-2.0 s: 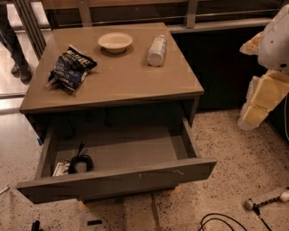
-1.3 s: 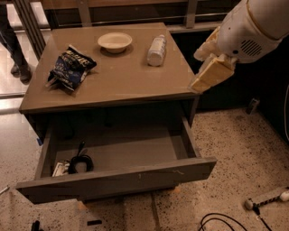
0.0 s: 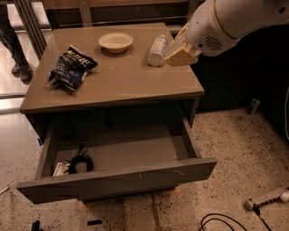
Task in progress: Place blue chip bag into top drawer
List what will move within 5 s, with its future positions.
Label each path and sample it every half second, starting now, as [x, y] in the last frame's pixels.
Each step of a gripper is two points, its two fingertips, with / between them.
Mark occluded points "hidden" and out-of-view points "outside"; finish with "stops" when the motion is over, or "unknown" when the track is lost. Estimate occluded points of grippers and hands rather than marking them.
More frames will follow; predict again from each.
robot gripper: [166, 61]/[167, 50] [142, 45]/[144, 35] [114, 36]/[115, 28] [96, 35]/[97, 28] [96, 38]/[98, 31] [93, 48]/[93, 40] [86, 57]/[89, 46] [81, 64]/[85, 49] [79, 68]/[86, 50] [80, 70]/[87, 51] [82, 72]/[89, 52]

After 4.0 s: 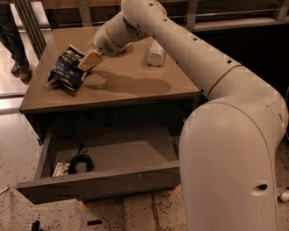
blue chip bag: [71, 69] [71, 69] [71, 69] [71, 68] [72, 69] [74, 70] [78, 72] [84, 73] [84, 76] [86, 77] [85, 86]
robot gripper: [79, 68]/[86, 50] [80, 70]/[87, 51] [82, 72]/[89, 52] [82, 69]/[88, 53] [82, 63]/[86, 55] [84, 61]/[86, 57] [86, 60]/[88, 56] [89, 59]/[90, 55] [89, 59]/[91, 54] [90, 59]/[92, 54] [90, 65]/[92, 61]

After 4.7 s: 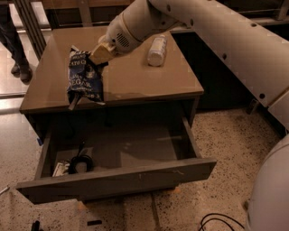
blue chip bag: [86, 77] [85, 90] [83, 102] [82, 111] [84, 112] [90, 119] [100, 138] [106, 145] [115, 148] [120, 147] [122, 146]
robot gripper: [91, 59]/[93, 55] [90, 68]/[92, 64] [89, 78]/[91, 73] [89, 84]/[91, 78] [90, 85]/[92, 80] [96, 94]/[98, 89] [110, 117]/[112, 112] [116, 126]/[118, 122] [125, 129]/[126, 125] [130, 130]/[132, 126] [132, 131]/[134, 127]

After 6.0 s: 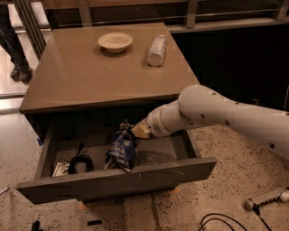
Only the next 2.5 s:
blue chip bag: [123, 146] [125, 144] [127, 143] stops
robot gripper: [133, 132]/[135, 128] [135, 130]/[137, 126] [136, 129]/[138, 125] [136, 128]/[138, 125] [136, 128]/[138, 124] [134, 132]/[140, 121]

